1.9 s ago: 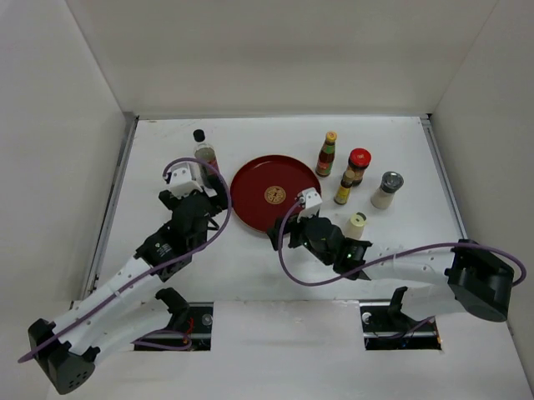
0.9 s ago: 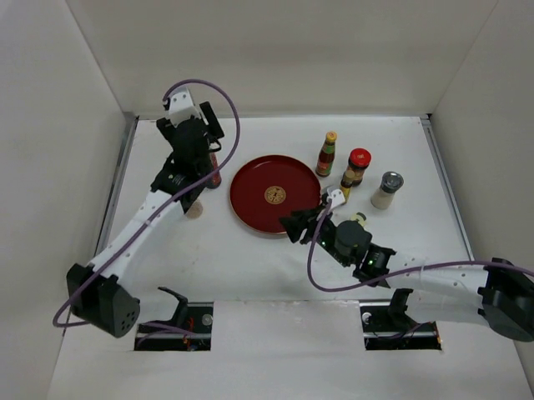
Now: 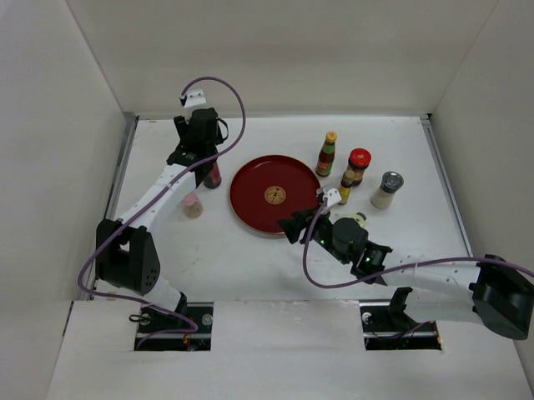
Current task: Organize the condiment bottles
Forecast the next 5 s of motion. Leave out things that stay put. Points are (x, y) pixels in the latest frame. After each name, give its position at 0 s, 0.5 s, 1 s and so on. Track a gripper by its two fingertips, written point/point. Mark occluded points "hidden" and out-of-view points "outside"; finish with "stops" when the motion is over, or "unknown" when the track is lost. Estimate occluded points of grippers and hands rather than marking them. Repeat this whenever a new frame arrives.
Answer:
tall dark sauce bottle with black cap: (206, 160) (206, 160) (239, 155) (260, 156) stops
pink-capped shaker: (192, 205) (192, 205) (192, 205) (192, 205) (192, 205) hidden hidden hidden hidden (239, 186) hidden
robot's left gripper: (192, 135)/(209, 131) (193, 135)/(203, 133) (220, 124)/(231, 122) (251, 127)/(262, 127) (248, 126)/(272, 125) (206, 142)/(237, 135) (177, 210)/(203, 201) (176, 200)/(198, 191) (184, 186)/(198, 180) (228, 175)/(243, 172) (239, 177)/(255, 175)
robot's right gripper: (278, 219)/(290, 213) (278, 218)/(291, 212) (287, 214)/(300, 209) (295, 208)/(309, 204) (294, 208)/(309, 204) (294, 209)/(309, 205) (292, 211)/(309, 206) (291, 212)/(308, 208) (291, 213)/(308, 209) (297, 212)/(300, 211) (295, 208)/(306, 206)

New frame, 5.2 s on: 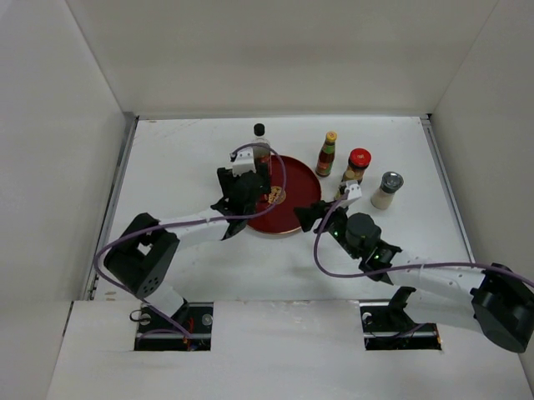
red sauce bottle with yellow cap: (326, 155) (326, 155) (326, 155) (326, 155) (318, 155) (291, 157) (286, 159) stops
small yellow-label bottle: (344, 188) (344, 188) (344, 188) (344, 188) (344, 188) (344, 188) (344, 188) (344, 188) (344, 188) (339, 187) (285, 184)
robot's left gripper: (233, 178)/(261, 175) (198, 188)/(222, 181) (194, 203)/(216, 194) (193, 203)/(215, 193) (192, 203)/(214, 193) (192, 203)/(214, 193) (192, 203)/(214, 193) (193, 202)/(215, 192) (194, 203)/(217, 193) (194, 202)/(216, 193) (190, 203)/(212, 192)
robot's right gripper: (295, 207)/(311, 203) (317, 161)/(325, 162) (323, 133)/(345, 136) (325, 136)/(335, 137) (313, 132)/(324, 131) (286, 139)/(296, 138) (279, 141)/(289, 140) (292, 133)/(317, 132) (341, 167)/(363, 171) (346, 173)/(355, 175) (282, 171)/(291, 170)

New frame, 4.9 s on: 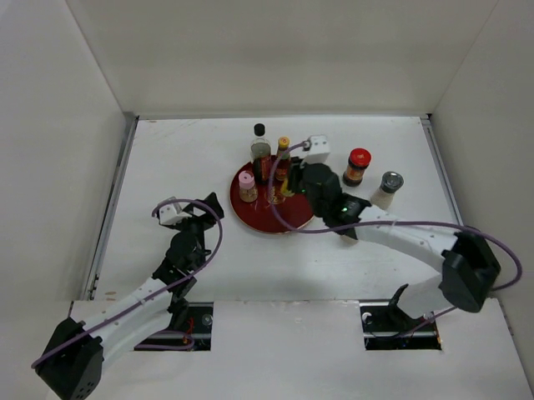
small yellow-label bottle: (289, 181) (256, 208) stops
cream-capped shaker: (354, 227) (354, 227) (354, 227) (354, 227) hidden (289, 188) (280, 193) stops
red-lidded jar: (356, 168) (356, 168) (356, 168) (356, 168) (356, 168) (356, 168) (356, 168) (356, 168) (355, 168) (327, 168) (304, 169)
robot's right gripper: (289, 168)/(298, 167) (250, 199)/(259, 195) (256, 193)/(283, 184) (344, 209)/(373, 215) (346, 213)/(362, 215) (286, 180)/(301, 180) (278, 180)/(303, 179) (350, 149)/(377, 157) (345, 155)/(370, 161) (336, 160)/(356, 163) (295, 165)/(315, 165)

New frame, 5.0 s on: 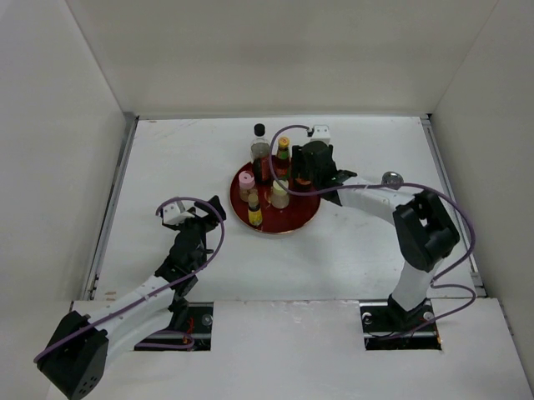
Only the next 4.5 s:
salt grinder with grey lid: (386, 190) (386, 190) (386, 190) (386, 190) (362, 190) (319, 195) (298, 202) stops
robot's left gripper: (193, 206)/(215, 196) (193, 206)/(216, 195) (193, 206)/(216, 195) (195, 206)/(218, 196) (194, 208)/(220, 197) (192, 209)/(218, 197) (193, 208)/(219, 196) (194, 205)/(221, 192) (202, 199)/(232, 189) (198, 203)/(228, 192)
robot's right gripper: (296, 165)/(315, 164) (294, 151)/(320, 151) (384, 156)/(411, 170) (380, 170)/(403, 181) (370, 172)/(389, 180) (298, 183)/(318, 183) (289, 187)/(308, 186) (290, 175)/(319, 175) (336, 193)/(362, 200) (339, 195)/(364, 204)

